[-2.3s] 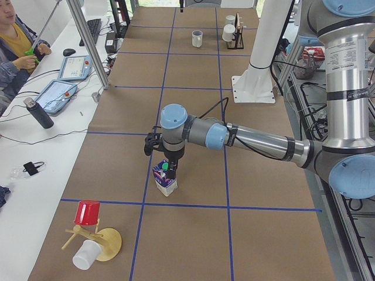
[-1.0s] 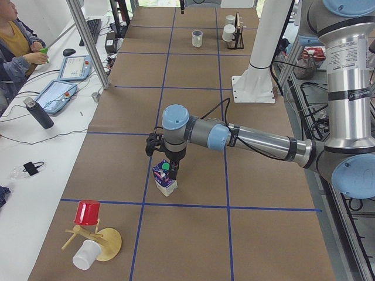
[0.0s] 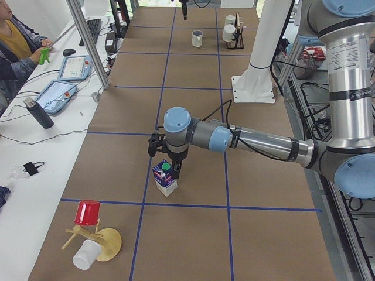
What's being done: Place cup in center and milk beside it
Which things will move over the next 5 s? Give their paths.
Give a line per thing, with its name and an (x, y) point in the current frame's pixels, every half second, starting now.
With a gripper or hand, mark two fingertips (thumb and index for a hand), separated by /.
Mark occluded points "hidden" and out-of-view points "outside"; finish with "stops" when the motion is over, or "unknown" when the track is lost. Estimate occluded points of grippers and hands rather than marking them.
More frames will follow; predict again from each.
white cup: (197, 39) (197, 39) (197, 39) (197, 39) (197, 39) (188, 45) (177, 53) (167, 62) (161, 72) (158, 78) (159, 80)
robot's right gripper: (186, 20)/(185, 15) (192, 25)/(190, 20) (197, 31)/(195, 25) (198, 34)/(196, 28) (198, 35)/(196, 31) (195, 35)/(195, 34) (179, 43)/(179, 42) (165, 58)/(165, 57) (159, 69)/(158, 68) (157, 72)/(157, 72) (160, 75)/(160, 75)

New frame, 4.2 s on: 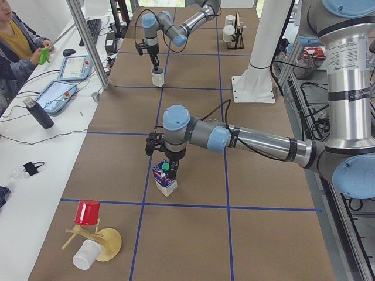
blue and white milk carton: (165, 178) (165, 178) (165, 178) (165, 178) (165, 178) (165, 178) (165, 178) (165, 178) (165, 178) (163, 174) (159, 165)
robot's left gripper: (173, 177)/(176, 158) (173, 176)/(177, 158) (172, 176)/(176, 157) (167, 175)/(173, 158) (160, 175)/(169, 159) (162, 174)/(164, 155) (162, 175)/(158, 157) (164, 174)/(154, 158) (166, 176)/(154, 161) (165, 178)/(153, 164) (164, 178)/(154, 165)
robot's right gripper: (157, 71)/(157, 71) (159, 74)/(159, 74) (160, 75)/(160, 75) (158, 73)/(154, 67) (157, 64)/(153, 59) (159, 61)/(155, 56) (160, 60)/(156, 55) (160, 47)/(158, 42) (165, 23)/(164, 18) (169, 18)/(169, 13) (170, 18)/(169, 13)

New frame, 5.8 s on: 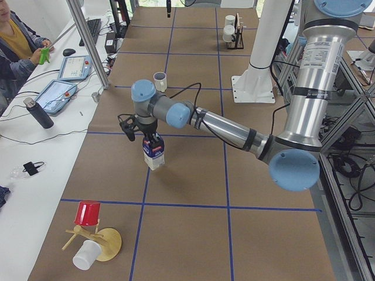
blue and white milk carton: (154, 152) (156, 121) (158, 90) (162, 84) (167, 85) (170, 86) stops
hand on the left: (42, 49)/(45, 51) (42, 49)/(45, 51) (42, 49)/(45, 51) (42, 49)/(45, 51) (42, 49)/(45, 51) (42, 49)/(45, 51) (42, 49)/(45, 51) (40, 48)/(44, 50) (38, 45)/(43, 48) (35, 43)/(41, 46) (32, 42)/(38, 44)
robot's left gripper: (153, 146)/(148, 138) (148, 97)/(145, 91) (154, 77)/(153, 72) (165, 79)/(164, 74) (166, 79)/(167, 74) (169, 79)/(169, 73) (170, 79)/(170, 73) (169, 78)/(170, 68) (160, 82)/(161, 70) (146, 112)/(152, 100) (145, 158)/(152, 141)
robot's right gripper: (170, 18)/(169, 13) (170, 18)/(170, 13) (170, 17)/(170, 12) (170, 16)/(170, 11) (170, 16)/(170, 11) (170, 16)/(170, 11) (170, 16)/(170, 11) (170, 16)/(170, 11) (170, 16)/(170, 11) (173, 15)/(173, 9) (176, 10)/(177, 5)

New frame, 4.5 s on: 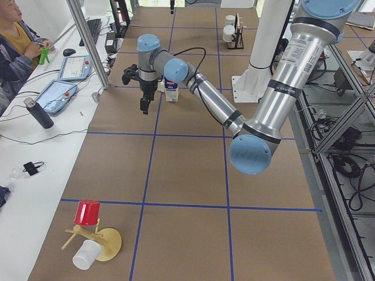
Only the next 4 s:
hand on the left: (35, 43)/(41, 46) (32, 42)/(38, 44) (28, 41)/(34, 42) (26, 41)/(32, 41) (28, 41)/(34, 43) (30, 42)/(36, 45) (30, 42)/(36, 43) (27, 40)/(33, 39) (25, 38)/(30, 35)
hand on the right: (46, 43)/(50, 49) (42, 39)/(47, 44) (38, 35)/(44, 39) (35, 32)/(42, 36) (35, 33)/(42, 36) (36, 34)/(43, 37) (37, 35)/(44, 38) (39, 37)/(47, 40) (40, 39)/(49, 42)
robot's left gripper: (146, 114)/(151, 102) (146, 159)/(152, 143) (155, 170)/(161, 152) (157, 167)/(162, 149) (157, 173)/(162, 155) (162, 175)/(165, 156) (160, 173)/(164, 155) (157, 171)/(161, 153) (157, 173)/(160, 154)
robot's right gripper: (173, 14)/(174, 9) (176, 9)/(177, 5) (180, 7)/(181, 3) (184, 8)/(184, 4) stops

